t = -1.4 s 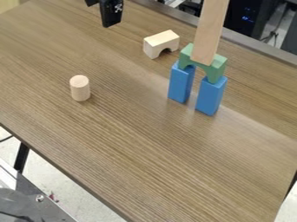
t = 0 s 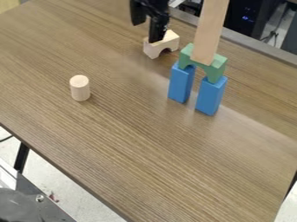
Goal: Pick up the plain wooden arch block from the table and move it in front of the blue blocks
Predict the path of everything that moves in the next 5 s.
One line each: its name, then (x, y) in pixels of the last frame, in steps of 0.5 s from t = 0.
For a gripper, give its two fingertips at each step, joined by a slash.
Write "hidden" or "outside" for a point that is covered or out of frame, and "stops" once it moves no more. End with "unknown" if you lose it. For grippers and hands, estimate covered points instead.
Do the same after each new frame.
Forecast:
plain wooden arch block: (161, 44) (161, 44) (161, 44) (163, 43) hidden hidden hidden hidden (277, 11) (279, 45) (263, 95)
black robot gripper: (137, 24)/(155, 41) (142, 30)/(158, 47) (147, 37)/(160, 53) (153, 41)/(165, 54) outside outside outside outside (261, 13)/(283, 34) (260, 46)/(284, 67) (244, 94)/(271, 114)

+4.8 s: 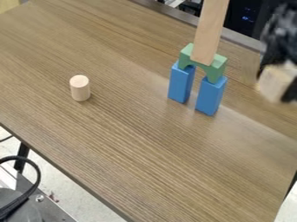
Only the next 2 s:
plain wooden arch block: (280, 79) (241, 111) (232, 123) (234, 130) (235, 134)
black robot gripper: (259, 80)/(285, 101) (223, 110)/(249, 127) (212, 124)/(240, 140) (214, 131)/(242, 147) (215, 135)/(243, 152)

